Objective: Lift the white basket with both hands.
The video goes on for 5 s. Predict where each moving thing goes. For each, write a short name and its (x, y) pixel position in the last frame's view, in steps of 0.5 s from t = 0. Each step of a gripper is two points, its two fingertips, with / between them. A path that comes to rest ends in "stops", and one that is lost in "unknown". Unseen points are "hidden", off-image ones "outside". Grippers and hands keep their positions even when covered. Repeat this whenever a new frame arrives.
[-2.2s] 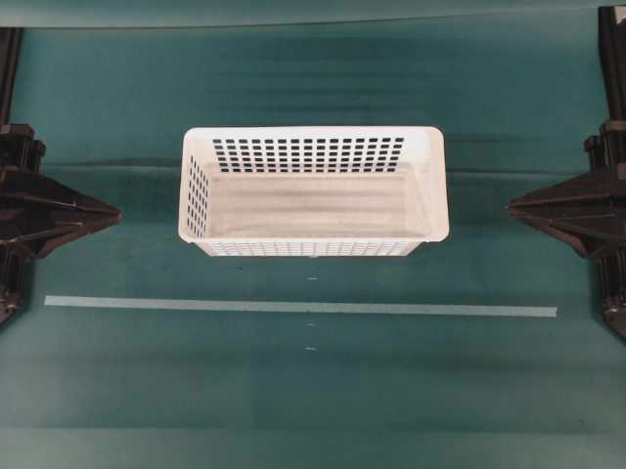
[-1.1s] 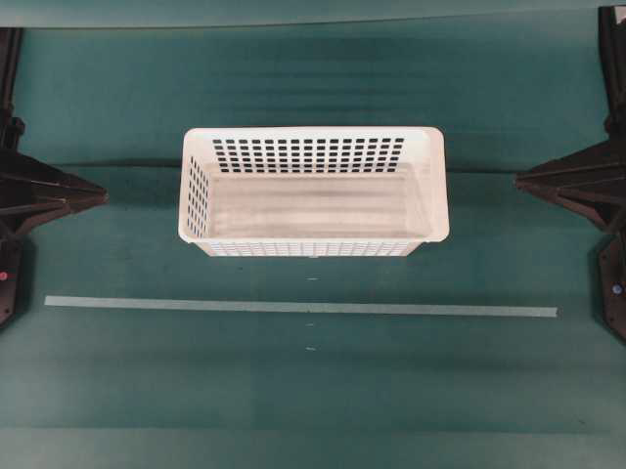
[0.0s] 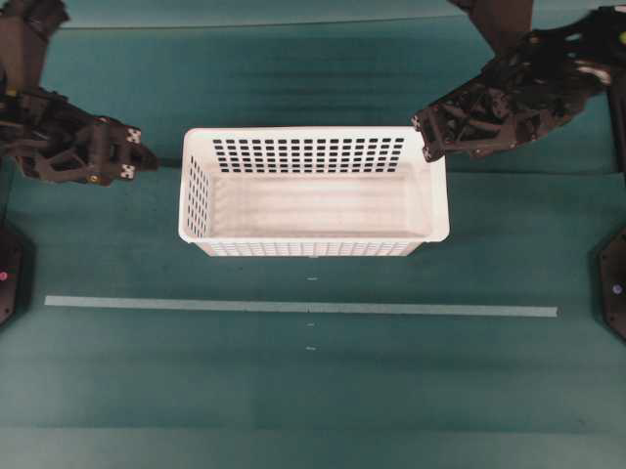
white plastic basket: (313, 190) (313, 190) (313, 190) (313, 190) (313, 190) (313, 190) (309, 190) (310, 198) (314, 232) (319, 285) (312, 290)
robot's left gripper: (173, 163)/(173, 163) (176, 174)/(176, 174) (150, 172)/(199, 181) (166, 190)/(224, 196) (181, 200)/(238, 206) (198, 201)/(236, 205) (218, 202)/(221, 202) (213, 212)/(216, 213) (212, 252)/(215, 253) (213, 310)/(216, 311) (209, 315)/(212, 316)
robot's right gripper: (439, 145)/(439, 145) (438, 156)/(452, 153) (406, 173)/(466, 169) (392, 175)/(453, 175) (388, 186)/(446, 189) (396, 192)/(421, 195) (402, 196)/(413, 198) (405, 198)/(416, 199) (408, 230)/(420, 230) (415, 284)/(427, 284) (409, 293)/(421, 293)

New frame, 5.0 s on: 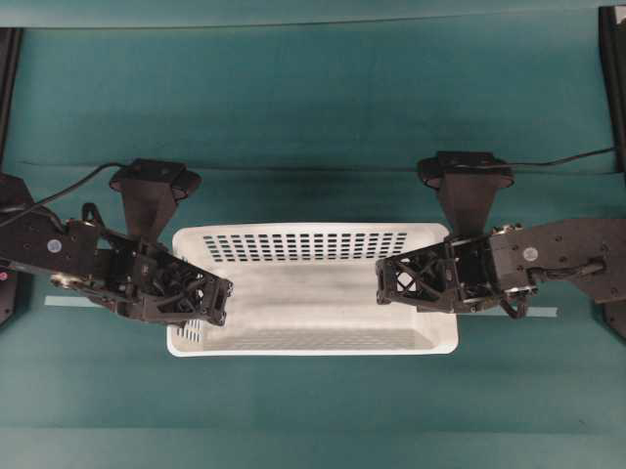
robot's left gripper: (209, 315)/(212, 316) (210, 315)/(213, 316) (214, 306)/(217, 306) (217, 304)/(220, 305) (206, 296)/(242, 312) (192, 286)/(244, 309) (155, 262)/(202, 283) (157, 232)/(172, 259) (121, 184)/(101, 256) (84, 176)/(58, 256) (65, 167)/(34, 249)
robot's right gripper: (409, 293)/(421, 293) (404, 296)/(416, 295) (405, 295)/(417, 294) (402, 293)/(413, 293) (375, 294)/(426, 292) (372, 285)/(429, 283) (401, 253)/(456, 246) (357, 232)/(385, 194) (405, 250)/(401, 176) (515, 239)/(495, 149) (537, 241)/(518, 154)

